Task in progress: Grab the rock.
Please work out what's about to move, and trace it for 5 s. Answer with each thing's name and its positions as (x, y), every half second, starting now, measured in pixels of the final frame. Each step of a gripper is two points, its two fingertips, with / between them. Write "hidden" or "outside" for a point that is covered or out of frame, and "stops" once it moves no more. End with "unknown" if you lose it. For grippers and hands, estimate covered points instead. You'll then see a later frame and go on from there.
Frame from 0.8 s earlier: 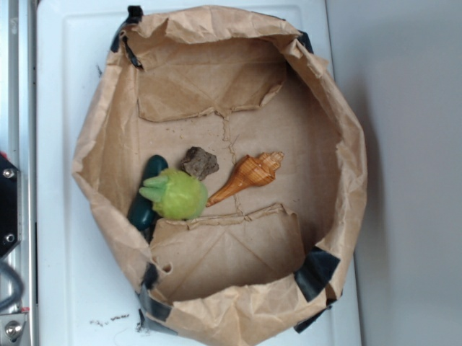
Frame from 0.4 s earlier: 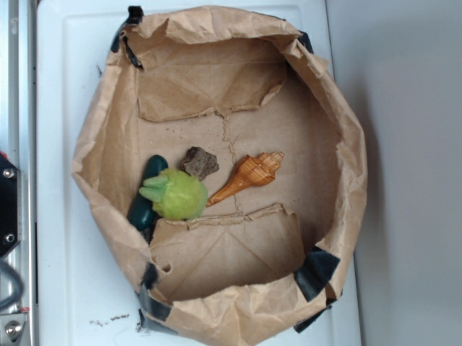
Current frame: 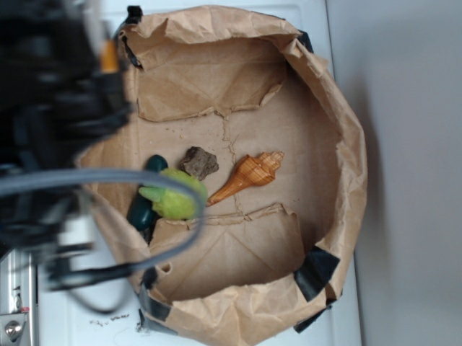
brown rock: (199, 163) hidden (199, 163) (199, 163) (199, 163) (198, 163) (196, 163) (180, 165) (177, 170) (178, 173) (181, 172)
orange spiral seashell: (250, 174) (250, 174) (250, 174) (250, 174) (250, 174) (257, 168) (263, 161) (262, 163) (261, 168) (261, 171) (262, 172)
green plush toy: (176, 194) (176, 194) (176, 194) (176, 194) (176, 194) (171, 194) (166, 195) (96, 251) (64, 272) (84, 256) (130, 224)
dark green toy cucumber: (147, 192) (147, 192) (147, 192) (147, 192) (147, 192) (147, 192) (147, 192) hidden (132, 212) (141, 207) (156, 199)
brown paper bag with black tape: (220, 175) (220, 175) (220, 175) (220, 175) (220, 175) (220, 175) (220, 175) (213, 179) (209, 184) (211, 185) (216, 184)
black robot gripper: (76, 227)/(61, 162) (154, 209)/(141, 151) (232, 189)/(224, 137) (237, 174)/(227, 126) (241, 172)/(229, 125) (235, 178)/(222, 133) (228, 184)/(216, 141) (140, 241)/(122, 201) (106, 263)/(90, 223) (146, 240)/(131, 199) (224, 196)/(208, 153)

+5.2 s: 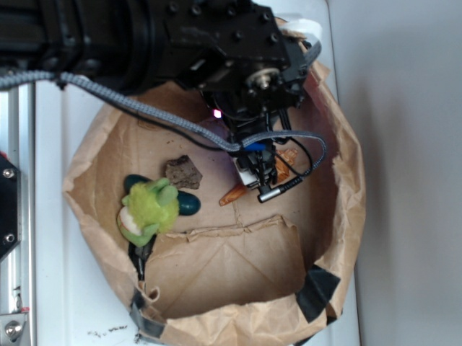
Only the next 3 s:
black robot gripper: (255, 179)/(239, 134) (237, 183)/(222, 139) (216, 194)/(201, 150) (210, 208)/(195, 165) (213, 215)/(199, 173) (219, 214)/(205, 172) (225, 213)/(211, 172)

